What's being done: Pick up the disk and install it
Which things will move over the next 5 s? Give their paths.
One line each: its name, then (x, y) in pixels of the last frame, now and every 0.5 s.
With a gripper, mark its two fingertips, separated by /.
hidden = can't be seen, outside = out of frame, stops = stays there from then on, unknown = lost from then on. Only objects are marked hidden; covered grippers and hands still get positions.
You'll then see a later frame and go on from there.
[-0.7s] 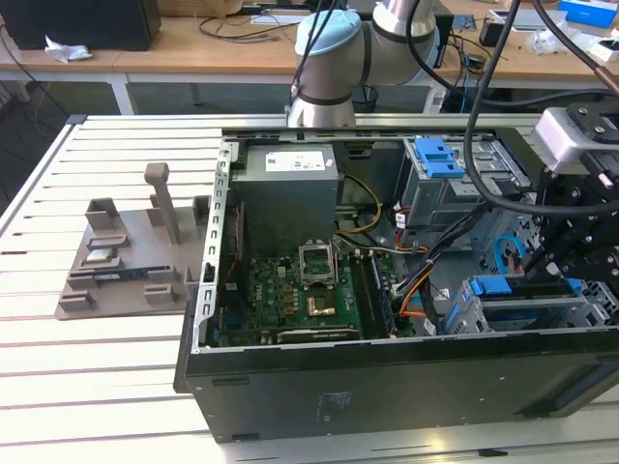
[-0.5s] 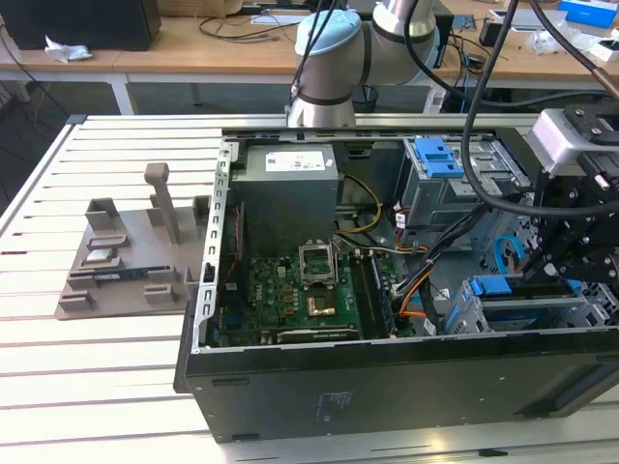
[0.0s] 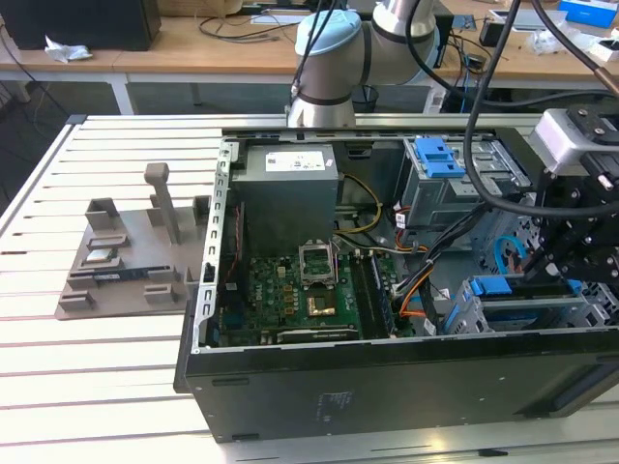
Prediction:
gripper: (536, 270)/(539, 276) (538, 269)/(540, 274) (539, 270)/(541, 275) (537, 270)/(540, 275) (538, 269)/(540, 274) (537, 269)/(539, 275) (536, 270)/(538, 275) (534, 273)/(537, 278) (537, 265)/(543, 276) (548, 251)/(551, 256) (556, 245)/(556, 245)

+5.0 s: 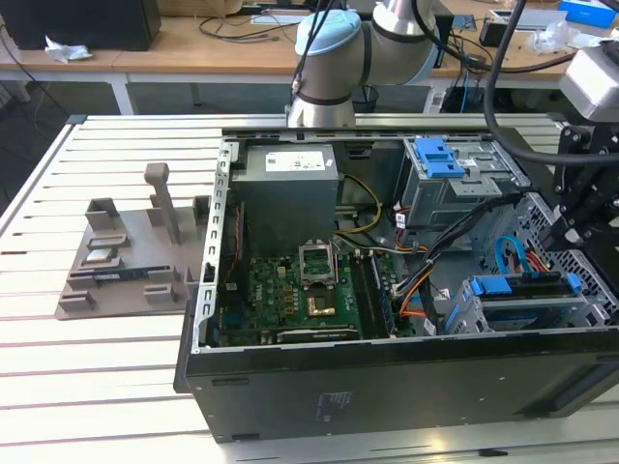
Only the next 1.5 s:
gripper: (556, 245)/(556, 245) (559, 241)/(559, 241) (565, 233)/(565, 234) (565, 232)/(566, 233)

